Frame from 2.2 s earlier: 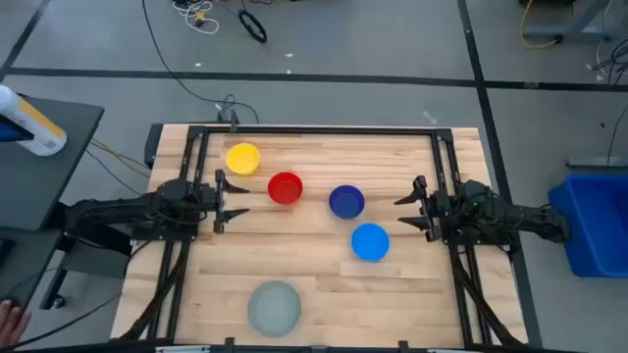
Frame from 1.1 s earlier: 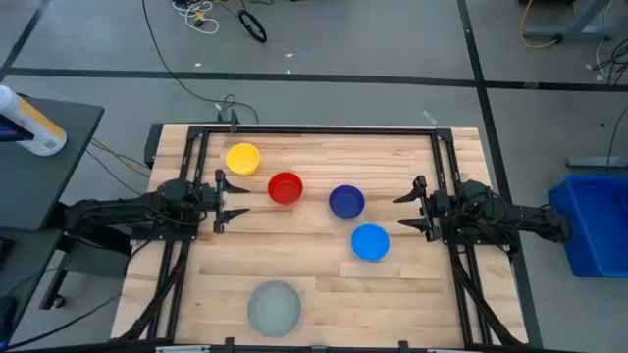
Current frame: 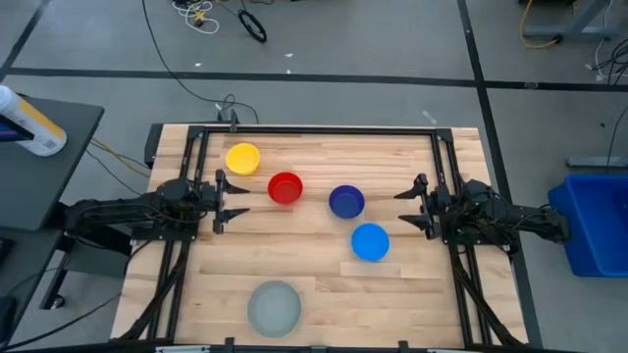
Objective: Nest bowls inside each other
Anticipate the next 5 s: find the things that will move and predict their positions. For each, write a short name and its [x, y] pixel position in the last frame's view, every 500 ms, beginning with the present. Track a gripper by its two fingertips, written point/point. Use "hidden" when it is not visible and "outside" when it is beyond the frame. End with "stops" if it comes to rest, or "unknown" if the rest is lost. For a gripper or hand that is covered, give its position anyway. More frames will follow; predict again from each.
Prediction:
light blue bowl: [370, 242] [370, 242] [370, 242] [370, 242] [370, 242] [364, 250] [335, 271] [293, 298] [278, 304] [281, 303] [285, 298]
large grey bowl: [274, 309] [274, 309] [274, 309] [274, 309] [274, 309] [274, 309] [274, 309] [274, 309] [274, 309] [278, 304] [285, 295]
robot's right gripper: [398, 216]/[394, 197] [393, 188]/[397, 175] [389, 190]/[394, 177] [383, 223]/[384, 213] [375, 237]/[379, 227] [371, 244]/[371, 243] [328, 247]/[328, 247] [286, 285]/[286, 285] [274, 291]/[274, 291] [273, 293]/[274, 282] [277, 261]/[279, 241]

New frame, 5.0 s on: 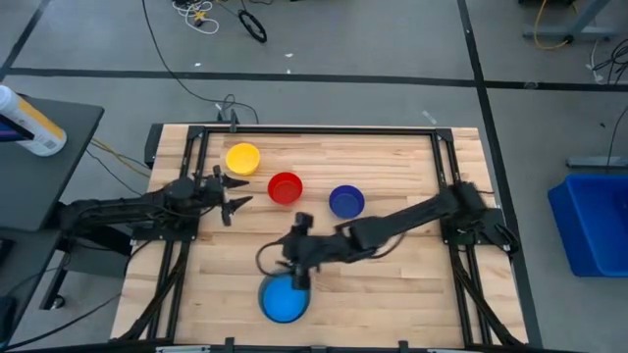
yellow bowl: [242, 159] [243, 159] [244, 159] [244, 160] [255, 196] [265, 231] [276, 272] [280, 290] [278, 292] [282, 293] [289, 294]
robot's left gripper: [249, 183]/[253, 197] [250, 169]/[256, 180] [252, 167]/[260, 175] [251, 170]/[252, 171] [263, 178]/[263, 178] [260, 241]/[260, 242] [274, 293]/[274, 293] [276, 310]/[276, 310] [273, 310]/[273, 310] [280, 304]/[280, 305] [283, 304]/[280, 312]
robot's right gripper: [277, 261]/[279, 241] [332, 229]/[336, 214] [349, 237]/[353, 221] [351, 243]/[354, 228] [352, 244]/[354, 231] [367, 244]/[369, 233] [379, 240]/[380, 231] stops

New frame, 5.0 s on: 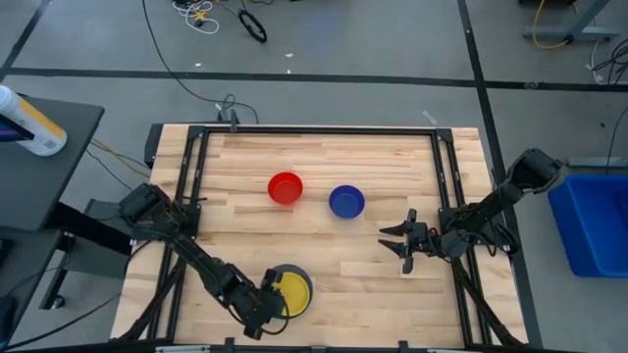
dark blue bowl: [346, 202] [346, 202] [346, 202] [346, 202] [346, 182] [349, 166] [354, 154] [356, 147] [356, 148] [352, 152] [341, 161]
robot's left gripper: [283, 304]/[280, 312] [278, 292]/[270, 313] [265, 248]/[264, 268] [248, 215]/[252, 233] [242, 206]/[247, 223] [242, 206]/[247, 224] [242, 206]/[247, 224] [249, 205]/[253, 219] stops
robot's right gripper: [378, 241]/[380, 231] [378, 242]/[379, 231] [368, 234]/[369, 224] [349, 226]/[351, 215] [342, 226]/[345, 217] [339, 218]/[342, 208] [349, 182]/[354, 171] [348, 172]/[353, 161] [353, 164]/[358, 154] [353, 167]/[358, 159] [333, 175]/[333, 175]

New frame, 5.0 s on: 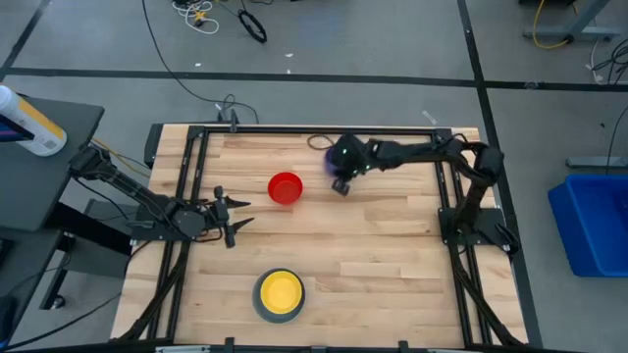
dark blue bowl: [341, 161] [306, 217] [293, 260] [285, 279] [286, 286] stops
robot's right gripper: [333, 175]/[333, 175] [305, 233]/[305, 233] [289, 284]/[289, 284] [284, 301]/[284, 301] [287, 309]/[287, 309] [288, 312]/[286, 303] [287, 311]/[286, 306] [291, 311]/[290, 308] [293, 307]/[293, 306] [297, 311]/[295, 302] [294, 297]/[293, 282]

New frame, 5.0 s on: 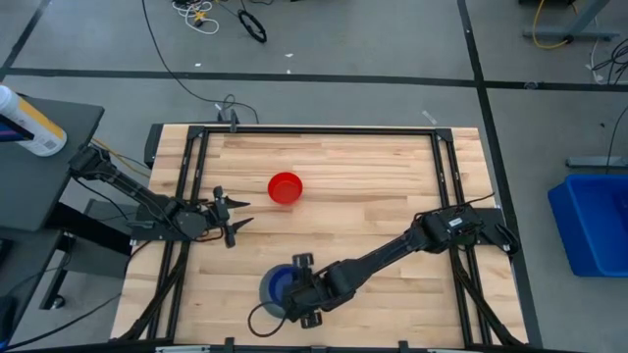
red bowl: [285, 188] [285, 188] [285, 188] [285, 188] [285, 188] [285, 188] [285, 188] [285, 188] [283, 188] [279, 186] [276, 201]
robot's left gripper: [250, 204]/[254, 217] [263, 196]/[266, 209] [279, 196]/[282, 209] [281, 195]/[283, 207] [280, 195]/[283, 208] [281, 195]/[283, 208] [281, 195]/[284, 208] [280, 192]/[283, 204] [276, 195]/[278, 207] [278, 198]/[280, 206] [287, 205]/[287, 205]
robot's right gripper: [294, 297]/[293, 282] [312, 253]/[313, 239] [340, 246]/[342, 233] [382, 256]/[378, 246] [394, 248]/[389, 237] [399, 224]/[398, 213] [395, 202]/[396, 191] [392, 207]/[392, 197] stops

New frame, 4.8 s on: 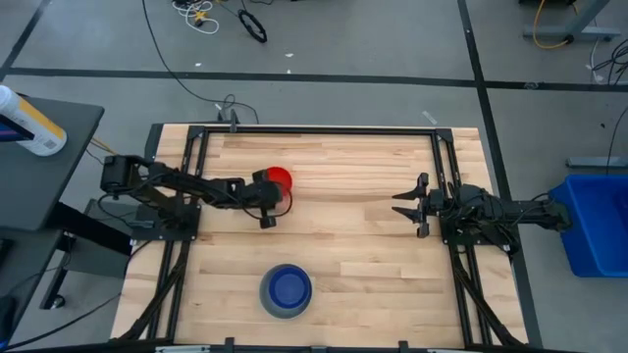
red bowl: [275, 183] [278, 228] [281, 263] [281, 272] [282, 281] stops
robot's left gripper: [281, 199]/[281, 200] [284, 241]/[284, 241] [285, 290]/[285, 290] [282, 298]/[282, 298] [278, 300]/[277, 302] [285, 286]/[279, 303] [286, 285]/[279, 304] [250, 229]/[250, 248] [242, 242]/[236, 259] [243, 227]/[237, 244] [248, 207]/[245, 224]

